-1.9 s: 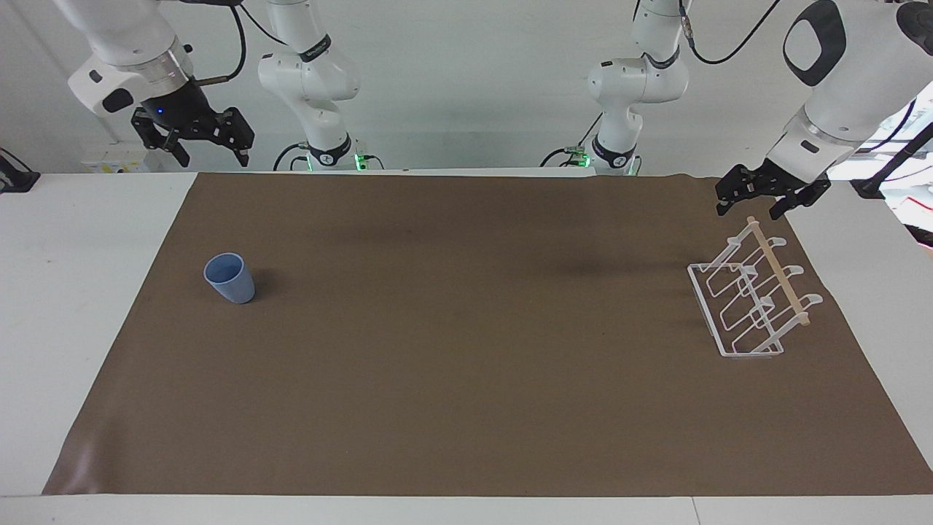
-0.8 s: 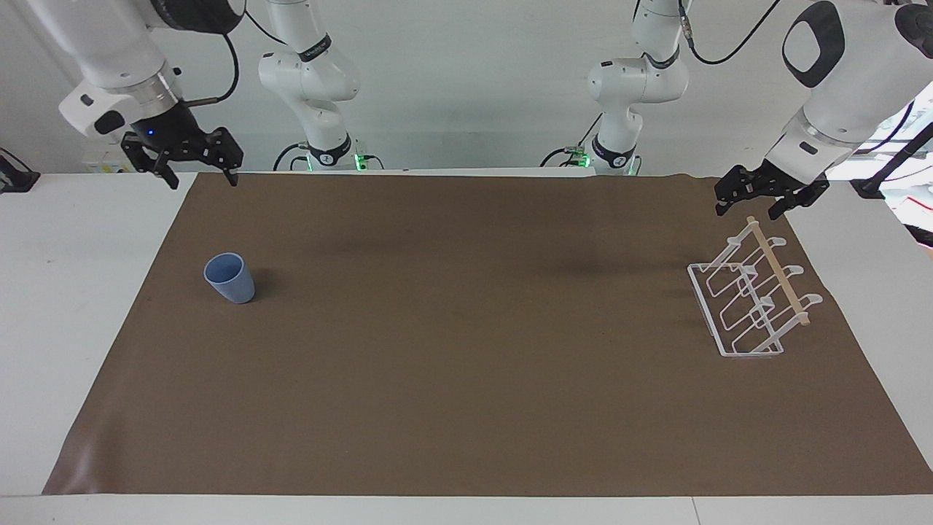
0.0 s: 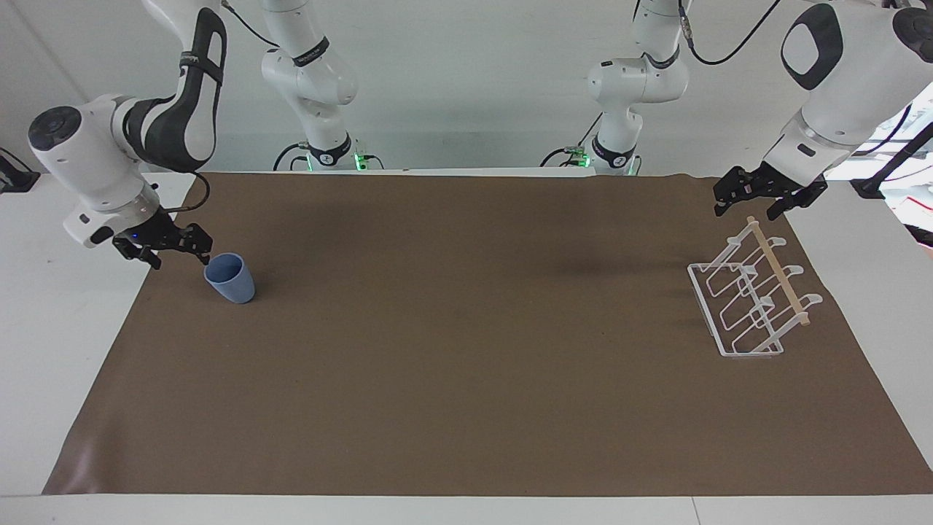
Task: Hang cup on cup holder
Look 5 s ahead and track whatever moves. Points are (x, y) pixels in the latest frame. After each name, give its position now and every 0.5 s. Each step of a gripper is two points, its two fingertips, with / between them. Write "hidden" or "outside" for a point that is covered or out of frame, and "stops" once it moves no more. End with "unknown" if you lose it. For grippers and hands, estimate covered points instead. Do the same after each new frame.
blue plastic cup: (229, 279) (229, 279) (229, 279) (230, 276) (262, 256) (342, 231) (457, 212) (526, 200) (552, 195) (552, 197) (547, 204)
robot's left gripper: (722, 211)/(771, 214) (721, 211)/(771, 214) (721, 211)/(770, 214) (720, 212)/(769, 214) (713, 212)/(760, 212) (688, 228)/(714, 206) (618, 228)/(618, 191) (589, 213)/(583, 174) (553, 214)/(550, 175) (541, 220)/(539, 184) (525, 212)/(525, 178)
robot's right gripper: (161, 266)/(206, 262) (175, 273)/(213, 271) (192, 275)/(222, 274) (208, 278)/(220, 277) (225, 268)/(227, 268) (330, 243)/(331, 242) (463, 221)/(464, 220) (514, 208)/(515, 207) (537, 205)/(538, 204) (536, 206)/(538, 205) (525, 211)/(543, 197)

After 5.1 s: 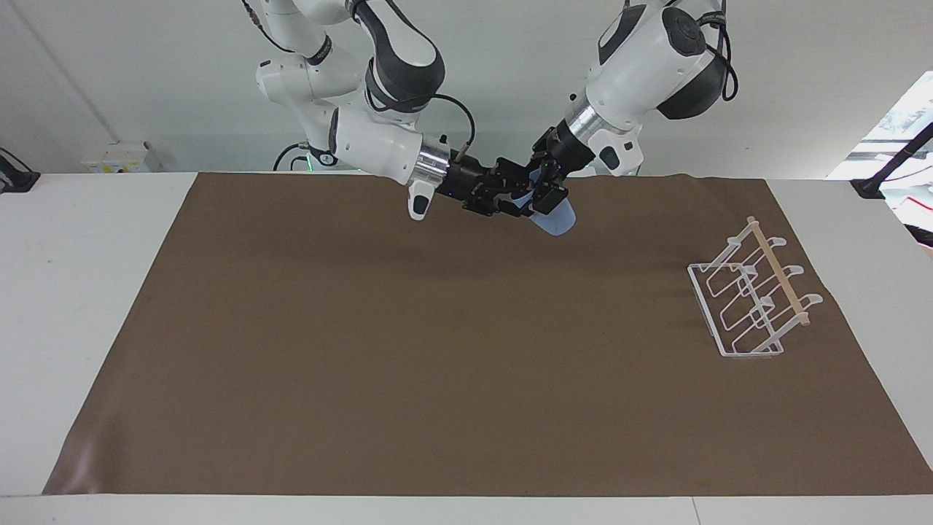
blue plastic cup: (547, 206) (584, 213) (673, 232) (732, 261) (771, 276) (778, 287) (773, 294) (752, 314) stops
robot's left gripper: (525, 212)/(525, 178) (552, 224)/(552, 192) (654, 246)/(654, 211) (725, 287)/(723, 247) (786, 304)/(771, 266) (782, 308)/(766, 272) (780, 316)/(764, 281) (787, 319)/(768, 280) (788, 301)/(767, 260) (798, 252)/(782, 207) (759, 242)/(779, 201)
robot's right gripper: (522, 212)/(543, 196) (492, 226)/(515, 206) (406, 257)/(434, 240) (274, 266)/(313, 261) (194, 218)/(245, 220) (185, 171)/(240, 175) (194, 177)/(248, 179) (191, 176)/(244, 178) stops

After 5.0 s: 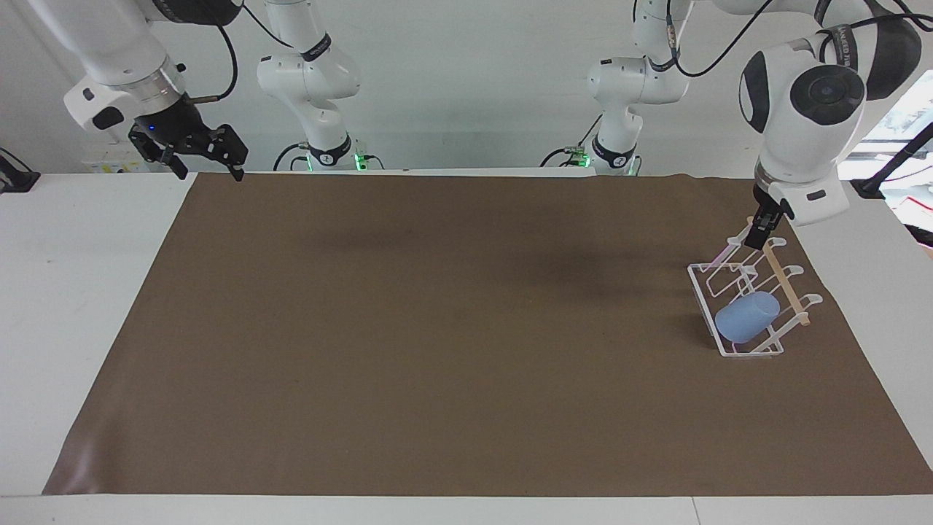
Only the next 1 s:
robot's left gripper: (758, 241)/(779, 201) (731, 215)/(778, 202) (714, 191)/(764, 194)

